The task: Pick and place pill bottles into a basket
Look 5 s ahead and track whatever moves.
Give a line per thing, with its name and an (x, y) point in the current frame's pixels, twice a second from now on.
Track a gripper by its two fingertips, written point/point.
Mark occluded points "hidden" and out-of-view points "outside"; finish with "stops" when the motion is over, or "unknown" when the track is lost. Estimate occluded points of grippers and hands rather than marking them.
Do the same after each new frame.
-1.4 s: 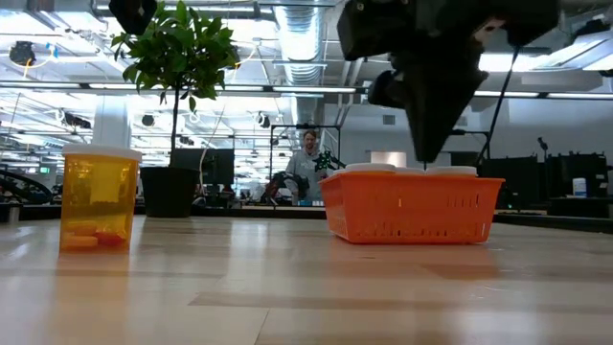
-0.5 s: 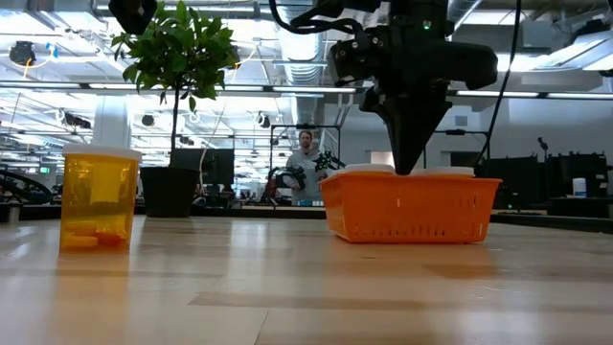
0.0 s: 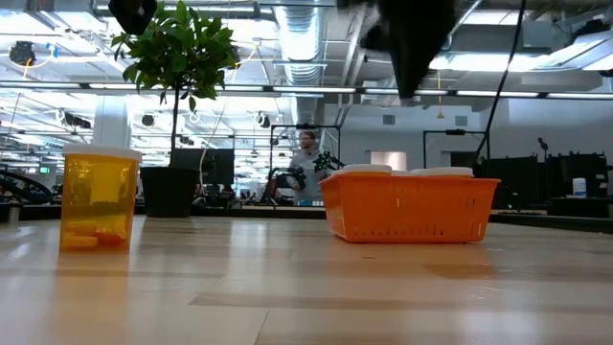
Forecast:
robot's left gripper: outside (175, 1)/outside (165, 59)/outside (141, 108)/(91, 62) (147, 145)/(93, 122) (141, 156)/(84, 140) (143, 166)/(79, 150) (139, 169)/(71, 155) (127, 193)/(53, 187) (125, 198)/(47, 192) (124, 199)/(68, 195)
robot's right gripper: (409, 116)/(409, 116) (448, 10)/(448, 10) (493, 23)/(493, 23) (526, 67)/(526, 67) stops

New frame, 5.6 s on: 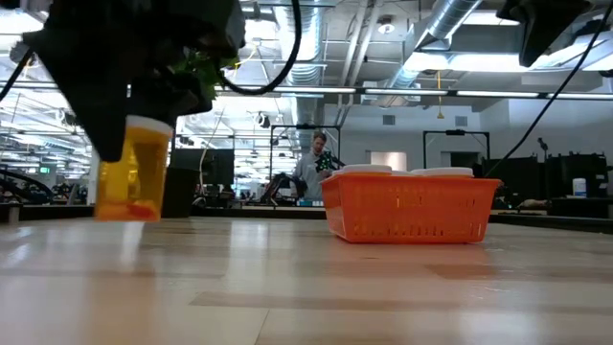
amber pill bottle with white cap: (132, 168) (238, 102) (298, 65) (373, 63) (403, 77) (409, 108) (404, 134) (398, 140) (402, 154) (408, 187) (411, 200)
robot's left gripper: (149, 178)/(112, 167) (241, 115)/(233, 95) (297, 75)/(301, 52) (373, 62)/(381, 39) (395, 90)/(405, 69) (407, 124)/(419, 107) (403, 137)/(414, 124) (398, 140)/(407, 129) (399, 143)/(407, 134) (400, 157)/(409, 148) (361, 160)/(364, 149)

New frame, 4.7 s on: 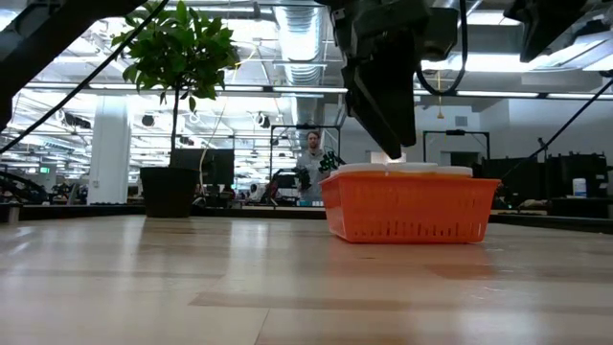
robot's left gripper: (398, 158)/(409, 147) (303, 130)/(300, 120) (291, 1)/outside outside (205, 47)/(190, 6) (169, 82)/(149, 47) (153, 108)/(132, 72) stops
robot's right gripper: (525, 63)/(525, 63) (522, 62)/(522, 62) (478, 11)/(478, 11) outside (496, 24)/(496, 24) (499, 59)/(499, 59) stops

